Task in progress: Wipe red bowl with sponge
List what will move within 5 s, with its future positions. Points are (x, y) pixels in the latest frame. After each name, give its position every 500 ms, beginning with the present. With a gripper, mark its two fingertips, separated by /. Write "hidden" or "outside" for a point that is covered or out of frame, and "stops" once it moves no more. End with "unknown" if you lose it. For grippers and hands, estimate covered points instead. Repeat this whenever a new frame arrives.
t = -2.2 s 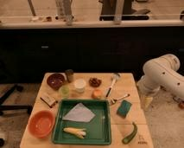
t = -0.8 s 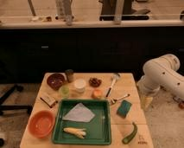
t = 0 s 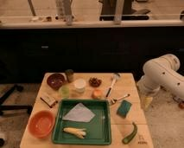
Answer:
robot's right gripper: (142, 107)/(137, 86) (142, 107)/(137, 86) (144, 109)/(132, 90) (143, 110)/(128, 94) (143, 111)/(128, 94) (142, 109)/(124, 97) (138, 110)/(121, 99) (138, 110)/(121, 99) (136, 110)/(119, 99) (133, 112)/(117, 101) (132, 116)/(115, 104)

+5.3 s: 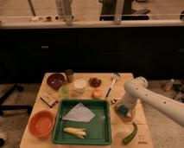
teal sponge: (124, 109) (124, 109) (123, 108) (122, 107) (120, 106) (119, 106) (119, 107) (115, 109) (102, 115) (88, 120) (80, 124)
robot's right gripper: (130, 116)/(116, 106) (125, 113)/(120, 109) (123, 111)/(122, 110) (120, 108)/(119, 107) (118, 108)/(117, 107) (117, 108)/(116, 108) (117, 108)/(116, 108) (112, 110)/(111, 109) (99, 114)/(98, 114) (86, 120)/(84, 120) (76, 124)/(74, 125)

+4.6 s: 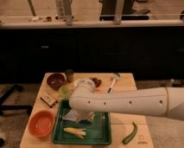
teal sponge: (85, 122) (79, 124) (77, 124) (67, 125) (53, 126) (43, 127) (41, 128) (41, 128) (42, 126) (39, 124) (35, 126)
robot's right gripper: (83, 121)/(81, 122) (76, 124)/(75, 125) (76, 124)/(75, 125) (66, 125)/(64, 126) (50, 126)/(48, 127) (42, 128)/(40, 128) (37, 128)/(35, 129) (38, 129)/(37, 130) (40, 127)/(39, 128) (36, 125)/(35, 126) (34, 127)/(33, 128)

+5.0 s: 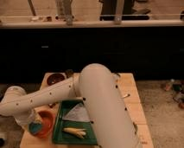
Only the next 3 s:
teal sponge: (35, 126) (42, 124) (47, 119) (41, 122) (45, 123) (47, 122) (48, 121)
red bowl: (41, 124) (41, 123) (43, 118) (42, 121) stops
robot's right gripper: (34, 127)/(33, 128) (41, 124)/(40, 125) (45, 121)/(44, 121) (40, 123)/(39, 124) (43, 124)/(42, 125) (46, 122)/(45, 123) (48, 121)/(42, 124)

